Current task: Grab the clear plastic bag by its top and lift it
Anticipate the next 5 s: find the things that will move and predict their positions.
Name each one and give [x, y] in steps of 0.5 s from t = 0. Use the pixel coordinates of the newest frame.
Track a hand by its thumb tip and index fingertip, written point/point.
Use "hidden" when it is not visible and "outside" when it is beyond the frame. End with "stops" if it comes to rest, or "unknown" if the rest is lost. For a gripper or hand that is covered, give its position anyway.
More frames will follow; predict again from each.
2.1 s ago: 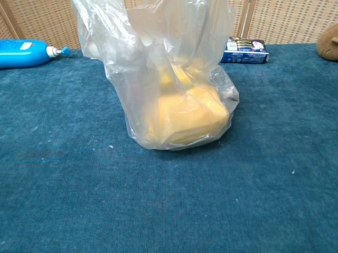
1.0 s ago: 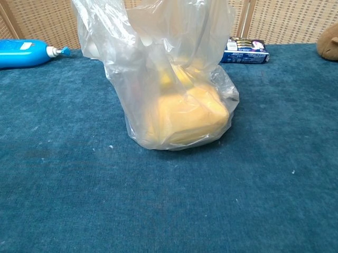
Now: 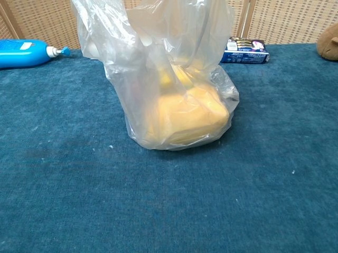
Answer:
clear plastic bag with items: [168, 75] [167, 75] [170, 75] [173, 75] [172, 76] [172, 78] [177, 81] [181, 82] [180, 76] [171, 74] [173, 77]
five-fingered robot hand: outside [0, 0]/[34, 2] [13, 0]/[115, 4] [31, 0]/[124, 5] [40, 0]/[128, 14] [66, 0]/[138, 29] [101, 0]/[159, 43] [118, 3]/[171, 40] [100, 0]/[170, 12] [60, 0]/[141, 6] [78, 0]/[148, 20]

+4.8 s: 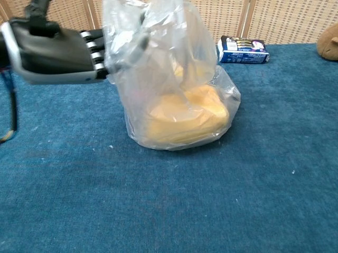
clear plastic bag with items: [171, 76] [177, 79] [180, 82] [185, 80] [189, 78] [195, 80] [197, 81] [188, 79] [180, 77] [184, 78] [190, 80]
five-fingered robot hand: [74, 0]/[143, 14] [84, 0]/[157, 29] [112, 0]/[169, 35] [127, 0]/[195, 23] [155, 0]/[220, 12] [186, 0]/[242, 12] [205, 0]/[253, 16] [172, 0]/[223, 5] [122, 0]/[177, 8] [138, 0]/[194, 18] [165, 0]/[214, 27]

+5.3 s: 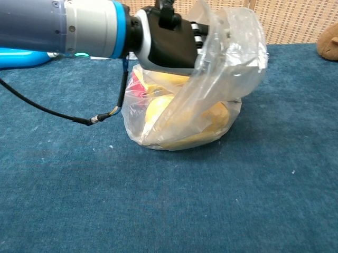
clear plastic bag with items: [195, 82] [202, 86] [189, 79] [181, 78] [181, 77] [180, 76] [180, 76] [182, 73] [186, 65] [199, 61] [200, 37]
five-fingered robot hand: [190, 0]/[230, 32] [232, 0]/[266, 49] [195, 0]/[239, 4] [144, 0]/[188, 0] [139, 0]/[180, 0] [148, 0]/[177, 1] [158, 0]/[169, 3] outside outside outside outside

